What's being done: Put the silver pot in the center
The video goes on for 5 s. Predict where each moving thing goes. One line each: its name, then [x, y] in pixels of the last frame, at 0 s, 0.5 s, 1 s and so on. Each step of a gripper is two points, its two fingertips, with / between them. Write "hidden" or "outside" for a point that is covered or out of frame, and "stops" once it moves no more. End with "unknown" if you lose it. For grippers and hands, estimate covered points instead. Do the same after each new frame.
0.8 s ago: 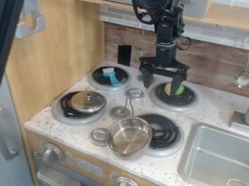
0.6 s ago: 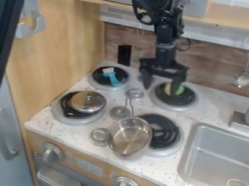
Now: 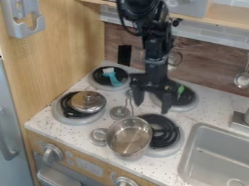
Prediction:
silver pot: [129, 136] [129, 136] [130, 136] [133, 137] [137, 132] [143, 123] [143, 100] [139, 91] [139, 93] [140, 95] [140, 97]
black robot gripper: [138, 106]/[164, 114] [137, 125]/[164, 136] [138, 143]/[161, 154] [143, 152]/[156, 159] [151, 145]/[159, 150] [160, 132]/[167, 136] [160, 107]/[166, 110] [155, 99]/[160, 101] [150, 99]/[161, 102] [144, 98]/[162, 103] [139, 98]/[163, 103]

